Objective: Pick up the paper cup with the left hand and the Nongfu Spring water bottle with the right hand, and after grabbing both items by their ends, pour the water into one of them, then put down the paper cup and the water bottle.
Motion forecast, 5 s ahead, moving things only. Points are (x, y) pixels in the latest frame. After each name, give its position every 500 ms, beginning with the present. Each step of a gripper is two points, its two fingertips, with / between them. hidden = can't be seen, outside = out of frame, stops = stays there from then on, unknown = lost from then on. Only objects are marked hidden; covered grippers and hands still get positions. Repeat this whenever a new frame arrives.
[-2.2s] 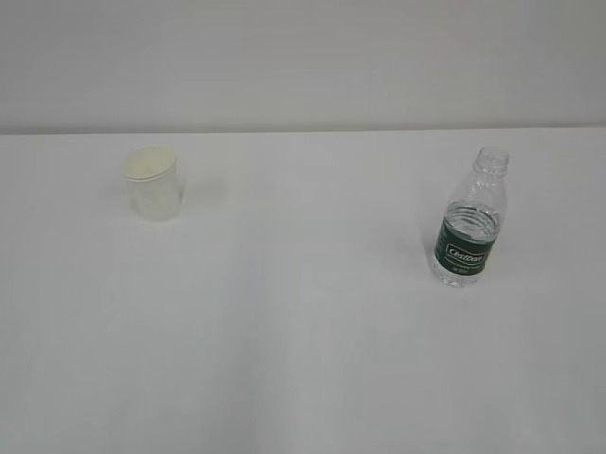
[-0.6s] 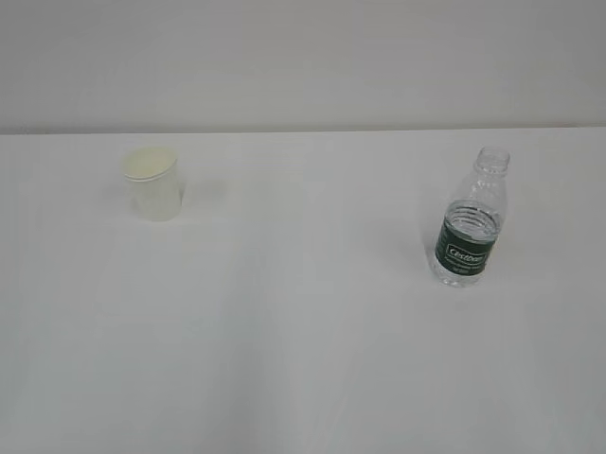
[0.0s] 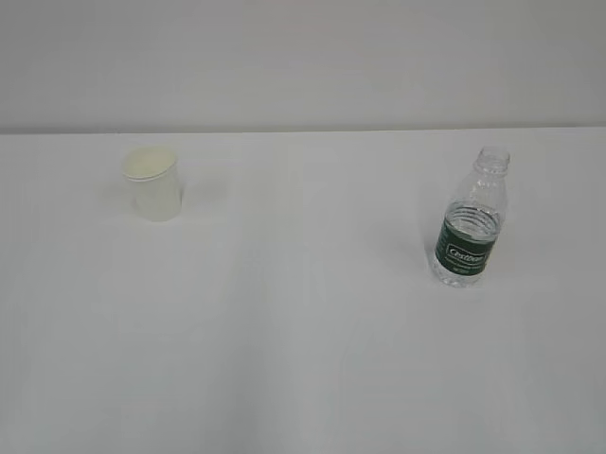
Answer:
robot's left gripper: outside outside outside outside outside outside outside/(19, 225) outside/(35, 264) outside/(48, 285) (33, 304)/(79, 310) (83, 321)/(123, 331)
robot's right gripper: outside outside outside outside outside outside outside (569, 232)/outside (570, 252)/outside (547, 285)/(604, 276) (542, 325)/(597, 310)

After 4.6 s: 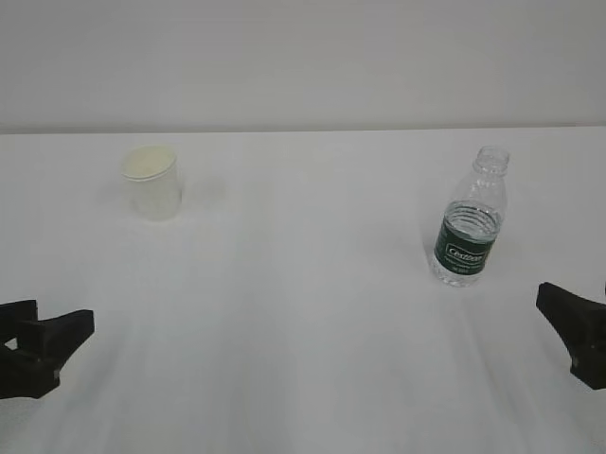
robot's left gripper: (45, 312)/(90, 319) (81, 320)/(121, 331) (51, 297)/(96, 306) (64, 331)/(107, 340) (74, 302)/(117, 309) (77, 275)/(120, 279) (91, 272)/(139, 277) (85, 271)/(134, 274) (90, 272)/(139, 276) stops
robot's right gripper: (542, 294)/(600, 282) (544, 319)/(596, 306) (557, 285)/outside (535, 294)/(595, 281) (497, 333)/(551, 318) (496, 322)/(550, 308) (492, 295)/(546, 284) (473, 282)/(525, 273) (458, 277)/(507, 269) (443, 268)/(490, 260) (433, 242)/(478, 235)

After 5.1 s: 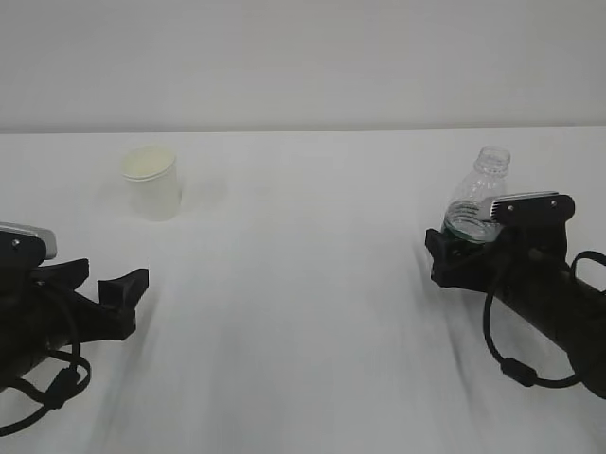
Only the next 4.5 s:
clear water bottle with green label: (472, 220) (472, 220) (472, 220) (469, 219) (470, 199) (471, 190) (471, 197) (471, 203) stops
robot's left gripper: (89, 271)/(138, 277) (86, 271)/(136, 276) (86, 271)/(135, 276) (86, 270)/(134, 276) (78, 270)/(127, 274) (95, 251)/(143, 258) (112, 232)/(157, 237) (97, 209)/(137, 216) (116, 210)/(153, 219) (126, 200)/(162, 208)
robot's right gripper: (431, 240)/(476, 233) (429, 236)/(473, 229) (432, 243)/(470, 237) (432, 243)/(465, 237) (431, 225)/(465, 217) (433, 217)/(467, 208) (433, 232)/(467, 223) stops

